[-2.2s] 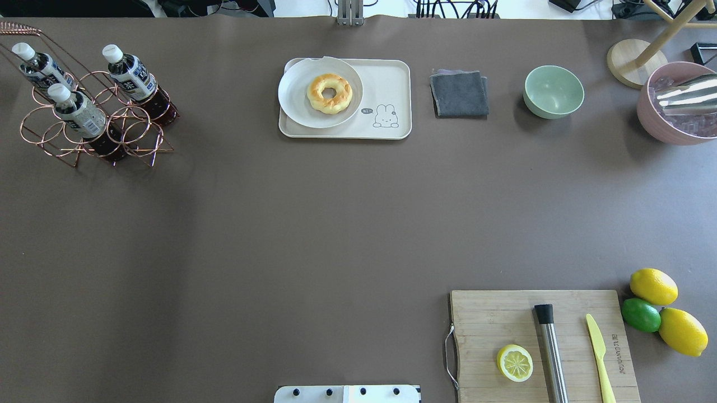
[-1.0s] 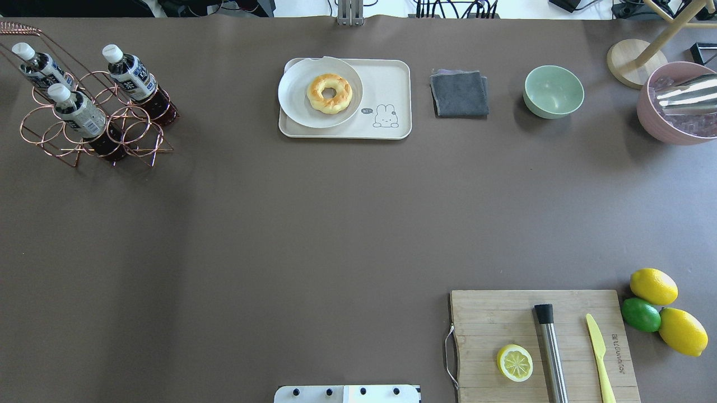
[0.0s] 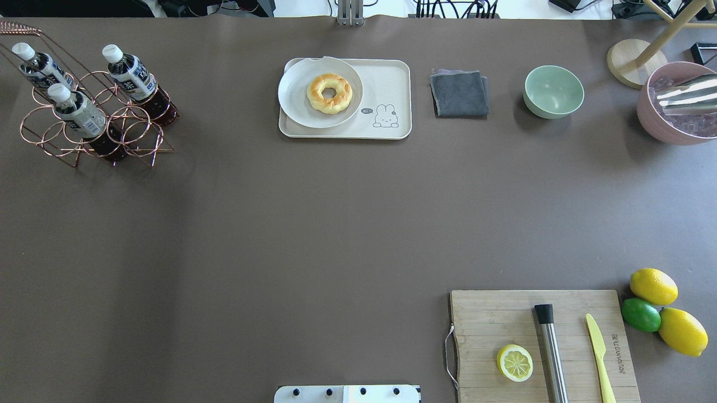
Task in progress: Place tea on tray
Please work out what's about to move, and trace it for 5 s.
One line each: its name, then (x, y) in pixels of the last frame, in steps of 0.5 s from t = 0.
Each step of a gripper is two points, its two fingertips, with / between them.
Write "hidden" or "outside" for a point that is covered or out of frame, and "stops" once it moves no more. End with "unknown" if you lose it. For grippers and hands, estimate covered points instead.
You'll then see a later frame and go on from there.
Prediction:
left gripper: outside outside outside outside outside outside outside outside (57, 107)/(38, 107) (69, 100)/(48, 100) (75, 95)/(54, 95)

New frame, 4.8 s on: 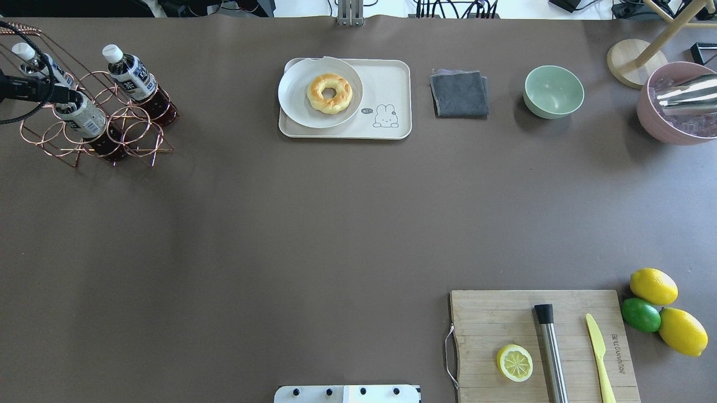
dark tea bottle with white cap: (91, 125) (91, 125) (90, 125) (90, 124) (88, 120) (75, 114) (60, 102) (55, 109) (74, 115) (224, 149) (247, 166)
left gripper: (75, 96)/(54, 96) (75, 94)/(54, 94) (72, 93)/(54, 93) (70, 92)/(55, 92) (69, 86)/(53, 86) (51, 80)/(34, 80) (26, 66)/(9, 66) (16, 67)/(2, 67) (39, 73)/(23, 73) (211, 109)/(193, 109) (242, 130)/(221, 130)

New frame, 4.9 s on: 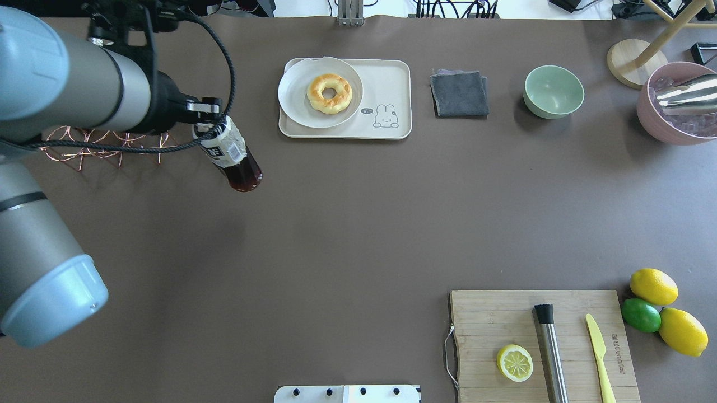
dark tea bottle with white cap: (229, 152) (316, 215) (330, 226) stops
left gripper: (218, 113)/(199, 113) (326, 190)/(302, 190) (343, 208)/(317, 207) (358, 225)/(317, 220) (344, 196)/(308, 192) (277, 173)/(247, 170) (203, 155)/(178, 152) (118, 152)/(95, 148) (69, 153)/(49, 150) (56, 152)/(36, 149) (56, 151)/(36, 148)
right gripper: outside outside outside outside (678, 160)/(702, 159) (588, 165)/(615, 165) (491, 177)/(522, 177) (388, 209)/(422, 209) (327, 222)/(363, 222) (306, 216)/(346, 217) (305, 216)/(345, 217)

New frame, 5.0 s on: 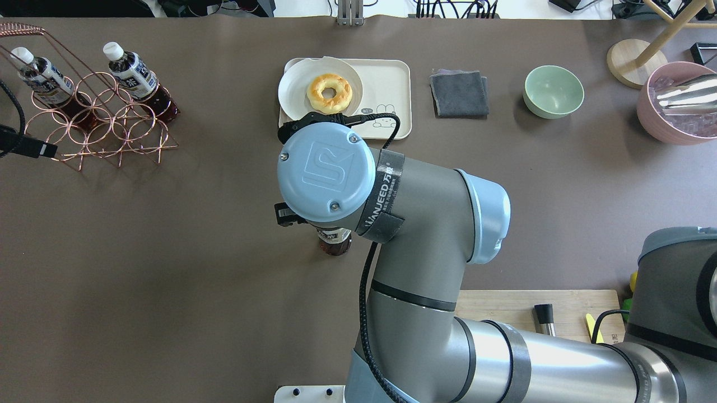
dark tea bottle with white cap: (334, 228) (334, 228) (334, 228) (334, 228) (336, 206) (361, 134) (382, 77) (386, 67) (388, 70) stops
right gripper: (305, 216)/(345, 217) (308, 217)/(347, 218) (313, 215)/(344, 216) (317, 213)/(339, 214) (322, 184)/(344, 185) (350, 99)/(374, 100) (373, 39)/(397, 41) (377, 29)/(401, 30) (380, 33)/(403, 34) (380, 34)/(409, 35) (394, 29)/(429, 30)

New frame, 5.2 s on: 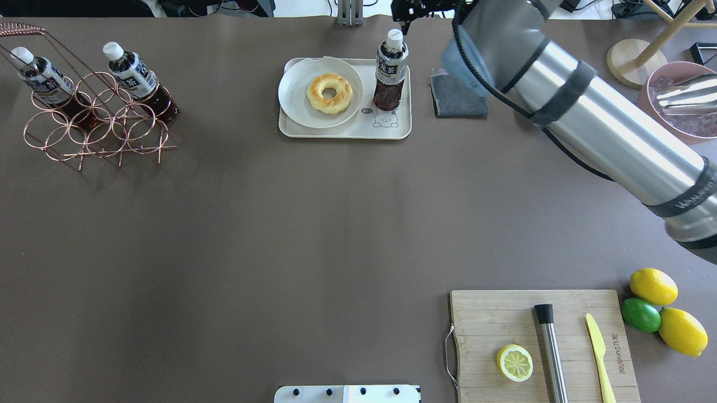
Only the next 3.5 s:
right gripper: (404, 26)/(440, 26) (549, 68)/(578, 63) (695, 116)/(716, 115) outside outside outside outside outside

